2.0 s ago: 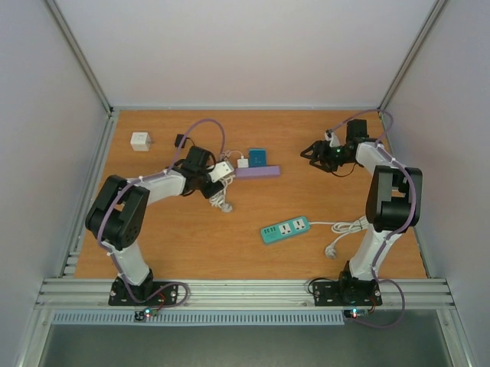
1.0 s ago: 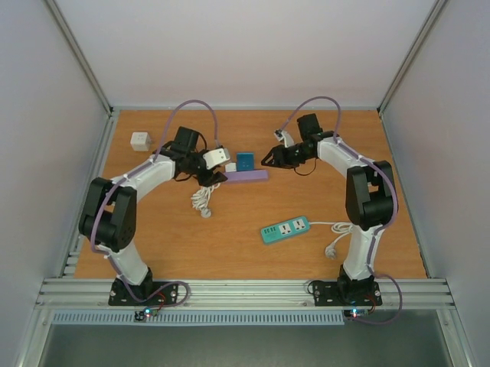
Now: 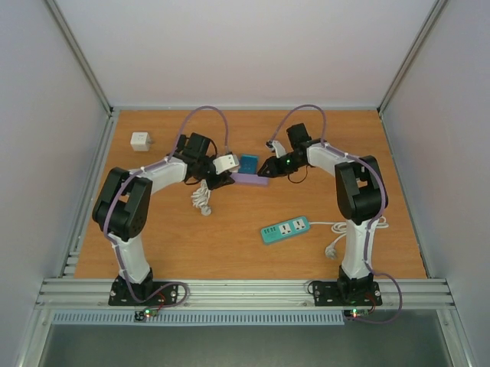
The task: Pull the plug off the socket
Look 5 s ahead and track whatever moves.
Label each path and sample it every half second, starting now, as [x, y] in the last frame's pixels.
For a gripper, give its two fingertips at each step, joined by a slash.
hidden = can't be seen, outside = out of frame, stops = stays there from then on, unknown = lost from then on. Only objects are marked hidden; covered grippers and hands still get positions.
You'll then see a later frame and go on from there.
purple power strip: [246, 179] [246, 180] [245, 181] [244, 189] [244, 192] [244, 193] [244, 193] [244, 193] [243, 195] [240, 203] [240, 206]
dark blue cube adapter: [248, 166] [249, 167] [249, 168] [247, 175] [246, 183] [245, 187] [245, 187] [245, 187] [243, 188] [241, 197] [241, 199]
cyan plug adapter: [250, 157] [250, 158] [251, 159] [250, 163] [248, 171] [247, 174] [247, 174] [247, 174] [246, 176] [243, 186] [242, 187]
white charger with thin cable: [233, 167] [234, 168] [234, 169] [232, 175] [230, 180] [230, 182] [230, 182] [230, 182] [228, 183] [225, 194] [225, 196]
robot's left gripper: [231, 174]/[233, 182] [228, 160]/[231, 171] [229, 170]/[231, 180] [229, 179]/[230, 188] [227, 191]/[227, 200] [216, 189]/[219, 203] [198, 184]/[207, 202] [191, 190]/[201, 206] [182, 194]/[190, 209] [176, 190]/[185, 214] [185, 161]/[196, 186]
robot's right gripper: [257, 175]/[260, 173] [258, 178]/[260, 176] [258, 181]/[259, 178] [257, 190]/[258, 186] [257, 198]/[259, 194] [258, 200]/[262, 187] [258, 205]/[261, 189] [257, 206]/[259, 191] [256, 206]/[257, 194] [256, 212]/[255, 200] [256, 217]/[254, 200]

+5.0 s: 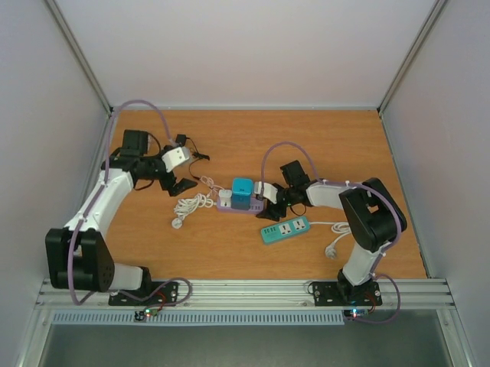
robot's left gripper: [186, 160]/[196, 184] [204, 151]/[212, 178] [220, 138]/[226, 165] [234, 163]/[237, 177] [238, 175]/[241, 185] [237, 182]/[238, 192] [236, 183]/[235, 192] [239, 188]/[238, 196] [237, 186]/[236, 200] [238, 188]/[235, 208] [240, 188]/[239, 197]
robot's right gripper: [256, 217]/[254, 199] [255, 202]/[258, 177] [255, 182]/[263, 156] [253, 204]/[255, 179] [247, 208]/[247, 183] [245, 207]/[244, 184] [245, 207]/[244, 186] [244, 207]/[242, 184] [242, 210]/[240, 189] stops

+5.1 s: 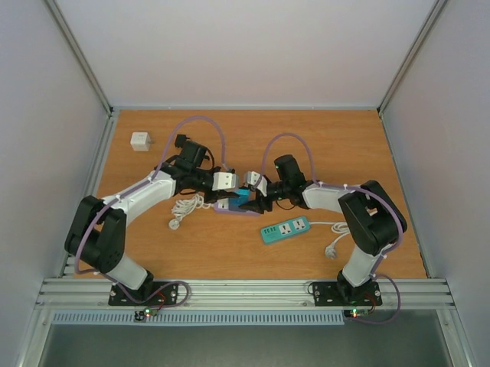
cyan plug adapter: [239, 192] [237, 193] [237, 192] [234, 185] [227, 159] [231, 153] [234, 158] [236, 167] [232, 171] [211, 163] [168, 153]
robot's left gripper: [239, 190]/[239, 196] [237, 191]/[237, 196] [238, 190]/[238, 195] [233, 185]/[233, 190] [224, 154]/[226, 158] [226, 150]/[228, 154] [229, 154]/[230, 158] [232, 164]/[232, 168] [234, 171]/[233, 175] [211, 162]/[213, 166] [159, 150]/[163, 150]
robot's right gripper: [239, 208]/[238, 192] [237, 211]/[235, 195] [237, 211]/[235, 195] [237, 206]/[234, 183] [239, 184]/[240, 171] [238, 176]/[239, 172] [236, 169]/[236, 167] [237, 172]/[237, 169] [236, 176]/[236, 172] [238, 156]/[239, 147] [240, 160]/[241, 147]

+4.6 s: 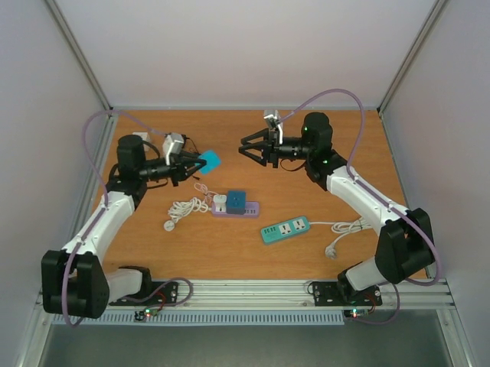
cyan plug adapter: [208, 161] [161, 151] [155, 161] [154, 168] [155, 169] [155, 169] hidden hidden hidden hidden [155, 169]
robot's left gripper: [203, 158]/[205, 161] [155, 150]/[159, 150] [146, 157]/[150, 156] [146, 161]/[150, 159] [137, 158]/[146, 154] [133, 151]/[151, 156] [185, 169]/[191, 189] [210, 180]/[210, 202] [217, 184]/[216, 201] [218, 195]/[217, 208] [221, 198]/[221, 206]
robot's right gripper: [239, 155]/[240, 145] [241, 161]/[242, 148] [243, 168]/[244, 154] [244, 170]/[245, 157] [244, 171]/[246, 157] [247, 186]/[248, 169] [250, 206]/[248, 181] [242, 214]/[238, 190] [235, 213]/[231, 192] stops

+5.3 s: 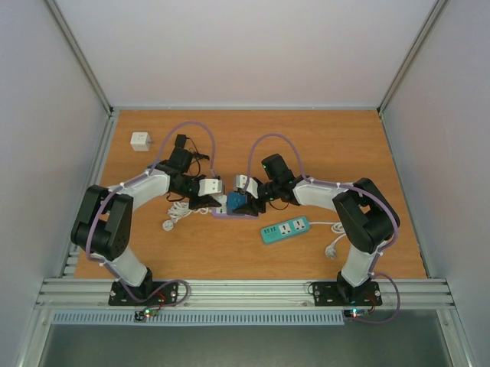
white charger with thin cable: [220, 200] [214, 191] [187, 170] [155, 159] [139, 156] [140, 157] [142, 160] [142, 161] hidden hidden [142, 161]
robot's left gripper: [221, 198]/[221, 205] [214, 187]/[215, 195] [183, 166]/[187, 172] [149, 160]/[154, 161] [135, 156]/[140, 155] [136, 158]/[141, 156] [132, 163]/[144, 159] [120, 160]/[138, 155] [137, 144]/[156, 155] [191, 170]/[198, 195] [217, 191]/[219, 218]
robot's right gripper: [234, 213]/[231, 197] [234, 213]/[231, 197] [234, 214]/[231, 196] [235, 218]/[232, 193] [233, 212]/[231, 187] [234, 212]/[232, 186] [235, 212]/[232, 186] [240, 211]/[238, 185] [253, 215]/[251, 189] stops

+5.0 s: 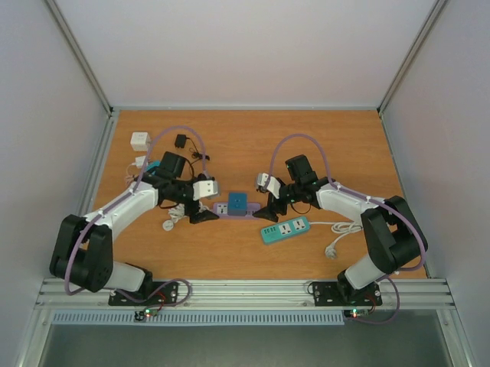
dark blue cube adapter: [237, 203] [237, 203] [237, 203] [237, 203] [237, 203] [236, 203] [235, 203] [234, 202] [223, 194] [203, 178] [178, 174]
robot's left gripper: [216, 190]/[218, 217] [228, 190]/[230, 217] [235, 192]/[236, 218] [238, 193]/[239, 216] [240, 191]/[241, 213] [240, 195]/[241, 213] [240, 194]/[240, 212] [239, 193]/[239, 212] [226, 185]/[229, 202] [203, 167]/[212, 180] [167, 166]/[179, 171]
robot's right gripper: [254, 216]/[253, 191] [253, 209]/[254, 191] [252, 202]/[253, 197] [249, 204]/[250, 202] [248, 207]/[248, 206] [246, 209]/[246, 207] [246, 209]/[246, 207] [245, 209]/[246, 207] [245, 209]/[246, 207] [244, 205]/[246, 201] [242, 197]/[244, 191]

